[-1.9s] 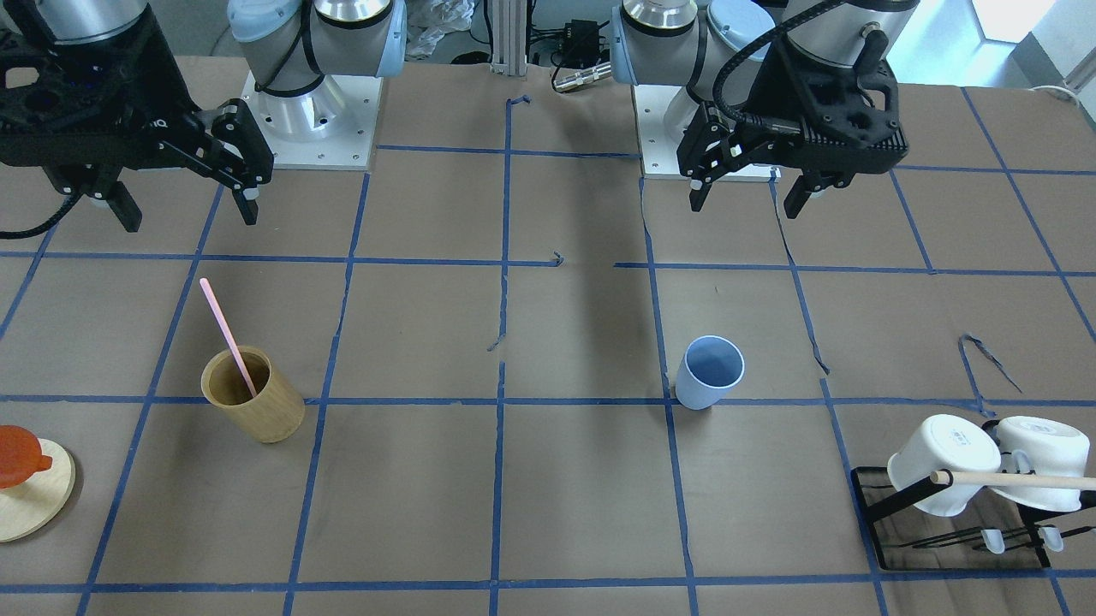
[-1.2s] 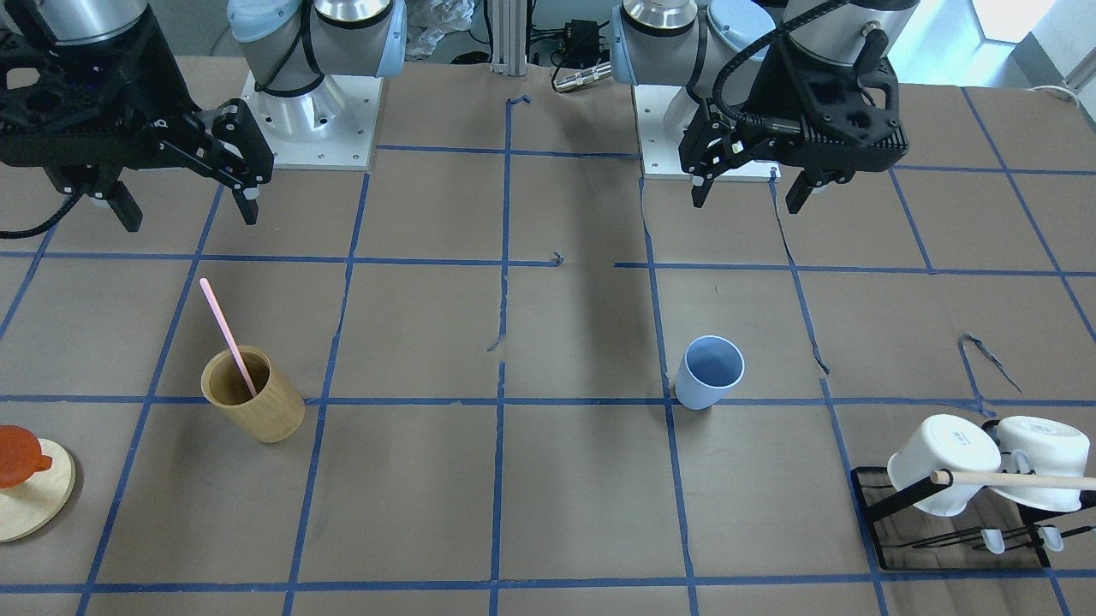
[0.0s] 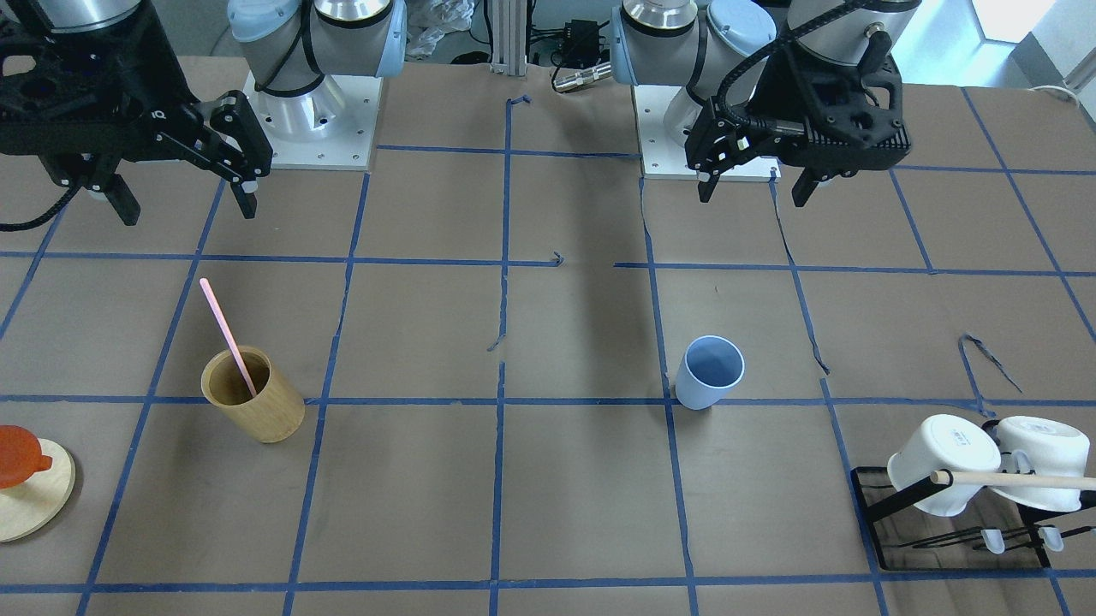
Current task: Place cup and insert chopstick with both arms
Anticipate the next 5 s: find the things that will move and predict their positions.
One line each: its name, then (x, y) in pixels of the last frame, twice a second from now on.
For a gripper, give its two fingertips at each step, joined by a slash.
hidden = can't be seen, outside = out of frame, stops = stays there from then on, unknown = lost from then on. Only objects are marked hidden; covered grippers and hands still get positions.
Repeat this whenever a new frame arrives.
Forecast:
light blue cup: (709, 371) (709, 371) (709, 371) (709, 371) (709, 371) (709, 371) (709, 372) (709, 377) (707, 381) (611, 363) (558, 354)
robot's left gripper: (792, 200)/(706, 196) (792, 199)/(706, 196) (792, 200)/(706, 196) (794, 210)/(710, 208) (770, 284)/(693, 282) (740, 348)/(672, 345) (723, 360)/(664, 358) (699, 368)/(679, 367) (690, 376)/(687, 375) (598, 357)/(595, 357) (505, 352)/(502, 352)
robot's right gripper: (249, 214)/(140, 218) (248, 213)/(140, 218) (249, 213)/(141, 218) (258, 223)/(153, 228) (260, 245)/(160, 251) (248, 266)/(152, 273) (227, 280)/(140, 287) (244, 313)/(165, 323) (250, 311)/(178, 325) (244, 314)/(194, 324) (233, 311)/(214, 315)

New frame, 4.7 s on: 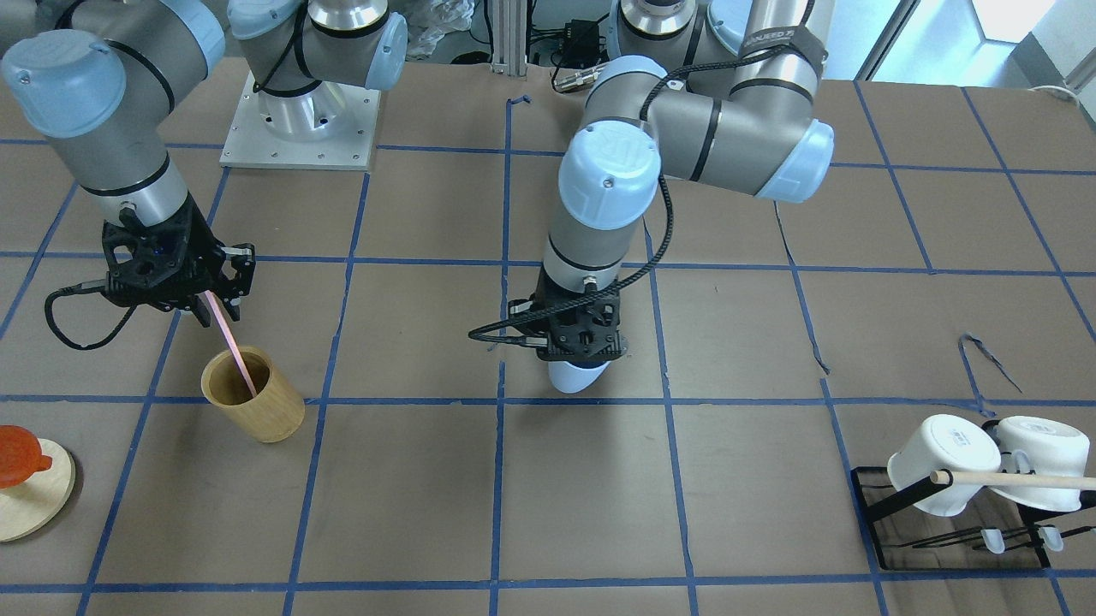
light blue cup: (577, 356) (548, 352) (519, 348) (497, 346) stops
pink chopstick: (235, 349) (226, 342) (217, 334) (202, 320) (189, 290) (301, 276) (412, 261) (459, 263) (475, 272) (489, 281) (496, 295)
robot's left gripper: (558, 349)/(555, 349) (487, 348)/(484, 348) (483, 340)/(479, 339) (511, 342)/(456, 340) (572, 309)/(494, 304) (698, 244)/(615, 239) (755, 227)/(671, 226) (756, 228)/(673, 227) stops
robot's right gripper: (237, 315)/(205, 322) (226, 307)/(219, 309) (218, 300)/(211, 301) (185, 270)/(177, 271) (163, 224)/(154, 225) (307, 204)/(299, 204) (432, 197)/(424, 196) (468, 203)/(461, 202) (484, 217)/(477, 216) (501, 234)/(494, 233) (508, 251)/(501, 251)

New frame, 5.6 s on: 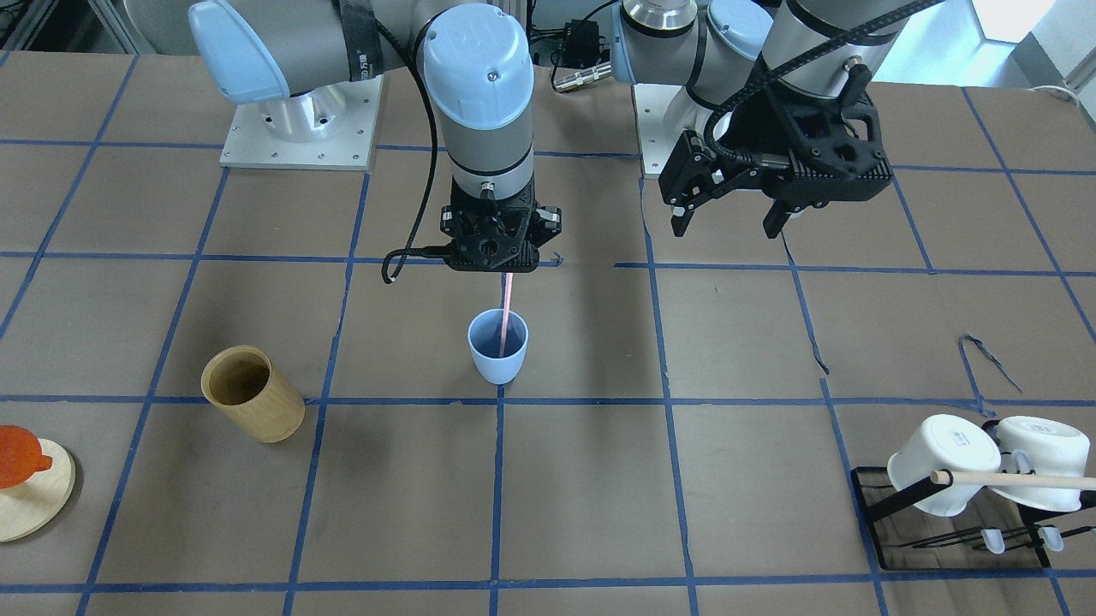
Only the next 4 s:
robot's right gripper: (513, 261)/(497, 261) (520, 275)/(461, 276) (393, 282)/(303, 288) (350, 267)/(251, 271) (319, 264)/(219, 269) (278, 248)/(177, 254) (269, 236)/(167, 244) stops

